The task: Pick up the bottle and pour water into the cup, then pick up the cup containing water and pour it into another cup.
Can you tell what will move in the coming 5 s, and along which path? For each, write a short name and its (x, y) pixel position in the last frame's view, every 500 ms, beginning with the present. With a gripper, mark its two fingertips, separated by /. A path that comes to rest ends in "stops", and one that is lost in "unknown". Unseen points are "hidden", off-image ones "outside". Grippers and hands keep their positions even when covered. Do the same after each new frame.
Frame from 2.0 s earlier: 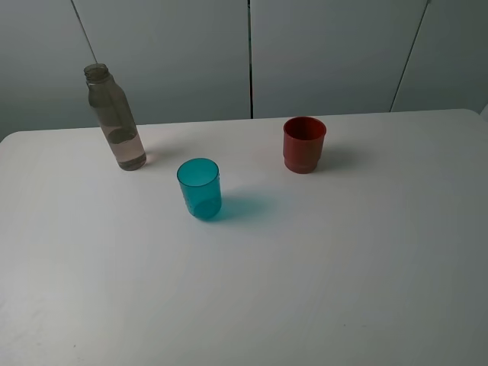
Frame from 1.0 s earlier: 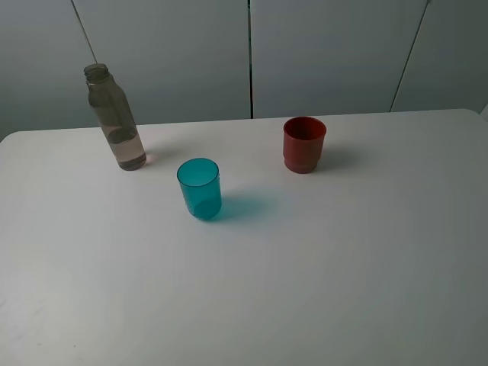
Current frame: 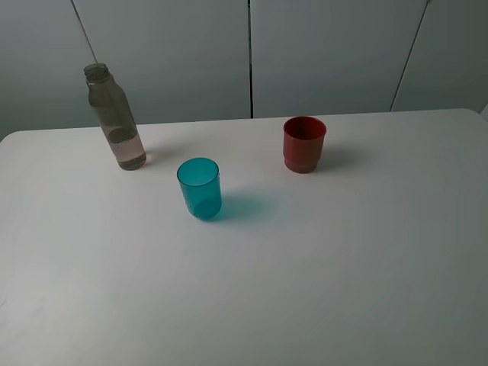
black two-finger gripper: outside outside outside outside (114, 119)/(80, 115) (122, 117)/(89, 113) (131, 114)/(97, 111) (137, 112)/(104, 109) (138, 112)/(104, 109) (141, 114)/(108, 108) (149, 117)/(117, 107)

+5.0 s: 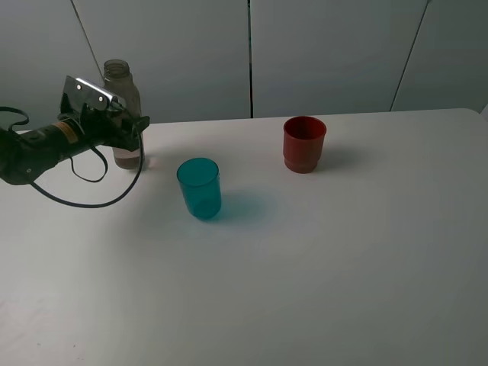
smoky transparent bottle: (124, 117) (113, 107) (128, 130) (137, 141) (143, 146) (145, 143) (147, 137) (146, 133) (148, 125) (152, 121) (152, 120)
black two-finger gripper: (149, 117)/(117, 107) (141, 117)/(110, 96) (153, 148)/(128, 117) (155, 162)/(138, 125) (155, 165)/(145, 126) (154, 159)/(149, 122) (155, 153)/(154, 117) (155, 148)/(157, 114) (155, 140)/(163, 111) (158, 137)/(170, 108) (156, 135)/(171, 108)

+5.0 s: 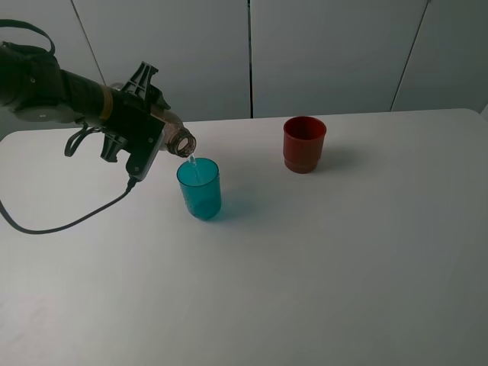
smoky transparent bottle: (152, 120) (151, 119) (150, 119) (150, 115) (151, 113) (152, 112) (152, 111) (155, 108) (158, 100) (161, 92) (163, 90)
black two-finger gripper: (156, 135)/(171, 108) (156, 135)/(171, 108) (154, 134)/(172, 108) (153, 130)/(172, 105) (153, 127)/(173, 103) (153, 126)/(176, 103) (153, 124)/(178, 103) (155, 121)/(181, 101) (157, 112)/(185, 92) (159, 103)/(189, 85) (161, 100)/(191, 84)

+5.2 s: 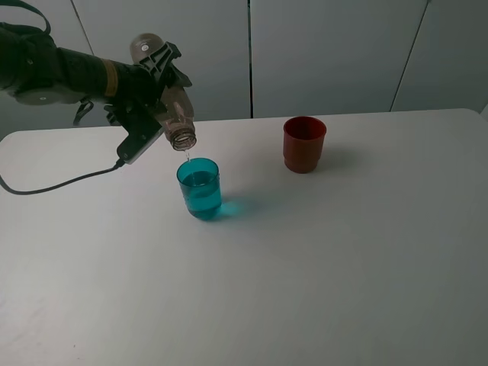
smoky transparent bottle: (163, 90) (167, 91) (171, 84) (158, 61) (137, 68) (119, 96) (101, 124) (99, 128) stops
black two-finger gripper: (161, 99)/(192, 84) (166, 104)/(193, 81) (185, 101)/(180, 71) (185, 71)/(153, 51) (166, 71)/(130, 60) (147, 96)/(112, 88) (127, 121)/(94, 116) (125, 126)/(91, 121) (126, 126)/(90, 121) (121, 102)/(82, 97) (107, 45)/(66, 42)

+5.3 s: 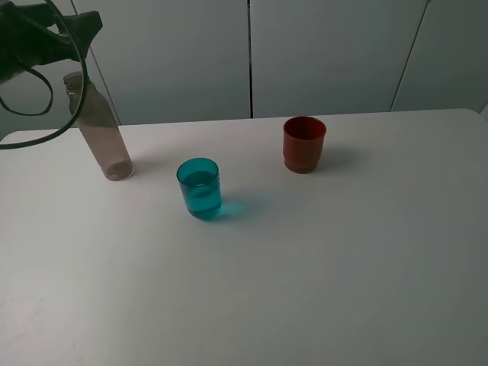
black two-finger gripper: (99, 14)/(57, 11) (142, 58)/(104, 51) (157, 131)/(124, 124) (167, 178)/(140, 156) (157, 198)/(142, 165) (165, 208)/(155, 174) (176, 209)/(168, 174) (195, 207)/(189, 172) (204, 209)/(197, 173) (217, 205)/(208, 172) (222, 203)/(212, 171)

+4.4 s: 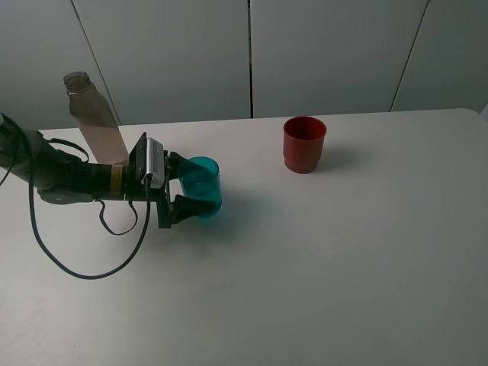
teal transparent cup: (200, 187) (203, 186) (206, 185) (207, 183) (206, 174) (208, 143) (243, 107) (248, 79) (262, 89) (275, 98) (279, 101)
black two-finger gripper: (216, 205)/(207, 172) (221, 204)/(211, 171) (226, 202)/(215, 171) (228, 200)/(215, 169) (228, 189)/(214, 160) (231, 157)/(213, 133) (266, 124)/(247, 100) (268, 94)/(252, 68) (275, 108)/(265, 77) (281, 120)/(277, 86) (281, 122)/(281, 87)

